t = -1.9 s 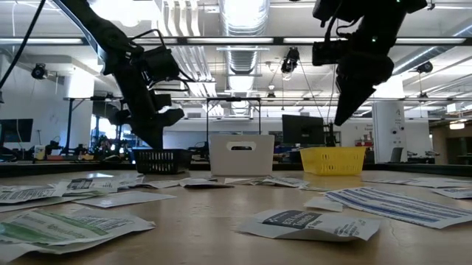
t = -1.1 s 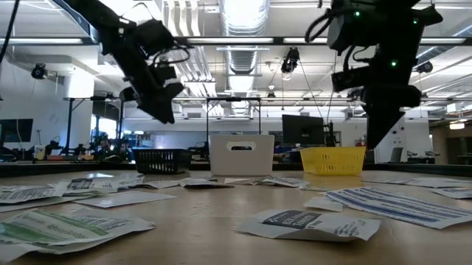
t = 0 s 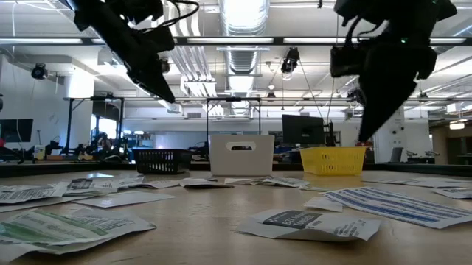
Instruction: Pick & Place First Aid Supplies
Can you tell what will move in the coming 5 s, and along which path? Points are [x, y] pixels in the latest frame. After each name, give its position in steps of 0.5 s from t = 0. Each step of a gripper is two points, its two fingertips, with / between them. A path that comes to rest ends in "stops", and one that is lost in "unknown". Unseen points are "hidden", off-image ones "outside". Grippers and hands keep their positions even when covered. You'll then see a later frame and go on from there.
small white sachet: [271, 180] [271, 180] [271, 180] [271, 180] [271, 180] [278, 177] [294, 170] [302, 115] hidden hidden hidden
robot's left gripper: [171, 100]/[171, 99] [154, 107]/[153, 105] [150, 105]/[149, 102] [150, 105]/[149, 101] [150, 105]/[149, 101] [150, 105]/[150, 101] [151, 105]/[151, 102] [152, 105]/[151, 103] [151, 107]/[150, 105] [154, 106]/[154, 105] [157, 102]/[157, 102]
robot's right gripper: [359, 140]/[359, 141] [311, 125]/[306, 123] [300, 159]/[293, 153] [294, 179]/[287, 173] [289, 182]/[283, 176] [287, 179]/[287, 179] [306, 159]/[306, 159] [309, 102]/[309, 102] [321, 101]/[321, 101] [326, 116]/[326, 116] [317, 107]/[318, 107]

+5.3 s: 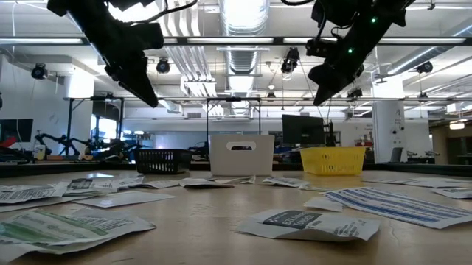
white wipe packet with dark label: [91, 185] [91, 185] [91, 185] [91, 185] [91, 185] [91, 185] [91, 185] [96, 183] [112, 175] [120, 179] [120, 183]
white printed packet: [122, 181] [122, 181] [122, 181] [122, 181] [122, 181] [122, 181] [122, 182] [125, 183] [130, 183] stops
robot's left gripper: [154, 104]/[155, 103] [155, 94]/[153, 81] [152, 111]/[146, 94] [141, 142]/[129, 128] [147, 163]/[135, 158] [145, 174]/[132, 173] [144, 175]/[131, 173] [141, 182]/[130, 181] [136, 183]/[136, 183] [140, 167]/[140, 167] [147, 137]/[147, 137]
robot's right gripper: [316, 105]/[318, 103] [326, 104]/[328, 104] [331, 97]/[331, 97] [335, 96]/[335, 96] [336, 95]/[336, 95] [336, 95]/[336, 95] [336, 95]/[336, 95] [336, 95]/[336, 95] [336, 95]/[336, 95] [337, 96]/[337, 96] [339, 101]/[340, 101]

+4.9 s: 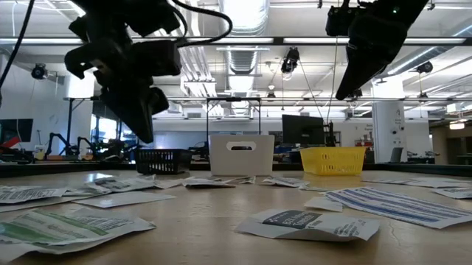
white wipe packet with dark label: [120, 183] [120, 183] [120, 183] [120, 183] [116, 182] [116, 176] [125, 162] [134, 148] [146, 126] [161, 103] [166, 128]
robot's left gripper: [147, 140]/[147, 140] [169, 129]/[165, 127] [162, 152]/[152, 151] [156, 171]/[147, 171] [156, 173]/[148, 174] [146, 179]/[139, 179] [137, 179]/[137, 179] [147, 143]/[147, 143] [153, 102]/[153, 102] [161, 91]/[161, 91] [164, 116]/[164, 116]
robot's right gripper: [339, 99]/[339, 100] [340, 102]/[341, 102] [340, 102]/[341, 102] [343, 106]/[343, 106] [343, 107]/[344, 107] [343, 107]/[344, 107] [344, 107]/[344, 107] [350, 106]/[350, 106] [352, 109]/[352, 109] [352, 109]/[352, 109] [343, 104]/[343, 103]

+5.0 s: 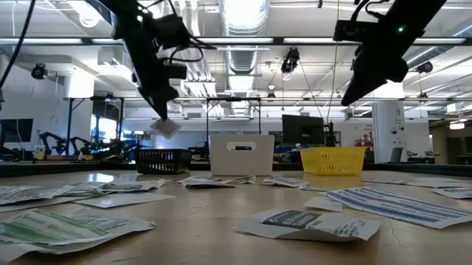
white wipe packet with dark label: [166, 128] [165, 149] [164, 150] hidden hidden hidden hidden hidden hidden hidden hidden
robot's left gripper: [164, 116]/[164, 116] [163, 136]/[163, 136] [163, 137]/[164, 138] [162, 123]/[164, 126] [169, 100]/[171, 100] [170, 93]/[170, 91] [144, 104]/[143, 102] [113, 121]/[110, 119] [96, 122]/[91, 120] stops
robot's right gripper: [343, 104]/[343, 103] [341, 107]/[342, 106] [345, 112]/[345, 111] [348, 114]/[348, 114] [364, 121]/[364, 121] [369, 111]/[368, 111] [380, 97]/[378, 100] [400, 99]/[393, 102] [366, 123]/[359, 124] [354, 152]/[337, 152] [372, 199]/[350, 195]

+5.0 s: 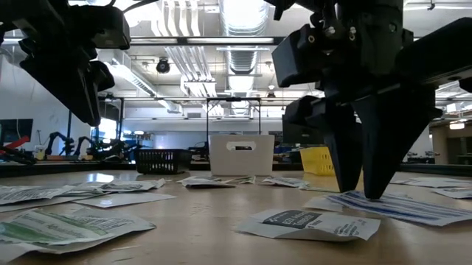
blue-striped bandage packet: [397, 207] [379, 203] [372, 199] [343, 170] [311, 133] [279, 94] [259, 74] [259, 85] [257, 104] [251, 117] [243, 134]
small flat white packet: [324, 204] [309, 200] [304, 198] stops
robot's left gripper: [97, 123]/[91, 120] [97, 123]/[91, 120] [97, 123]/[91, 120] [97, 123]/[91, 121] [97, 123]/[92, 120] [109, 120]/[105, 119] [115, 118]/[111, 118] [130, 112]/[128, 112] [143, 103]/[141, 104] stops
robot's right gripper: [372, 199]/[350, 195] [354, 197]/[340, 194] [344, 190]/[340, 190] [325, 140]/[324, 140] [302, 87]/[302, 87] [276, 53]/[276, 53] [268, 63]/[268, 63] [268, 71]/[268, 71] [263, 95]/[263, 95] [261, 108]/[262, 108] [252, 127]/[252, 127]

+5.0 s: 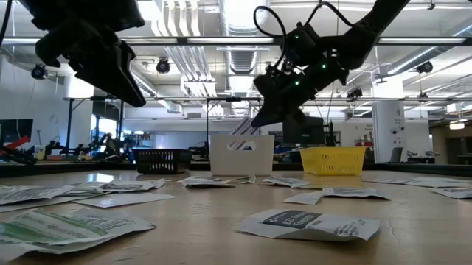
robot's left gripper: [143, 103]/[141, 104] [143, 104]/[141, 105] [145, 104]/[143, 106] [146, 105]/[145, 106] [147, 93]/[144, 86] [128, 96]/[120, 82] [80, 130]/[56, 109] [62, 147]/[20, 126] [62, 188]/[11, 185] [73, 196]/[24, 194] [61, 225]/[18, 230]
robot's right gripper: [252, 127]/[252, 127] [251, 127]/[251, 127] [250, 124]/[254, 126] [262, 93]/[266, 96] [263, 65]/[264, 69] [286, 69]/[287, 72] [296, 69]/[297, 72] [298, 72]/[299, 75] stops

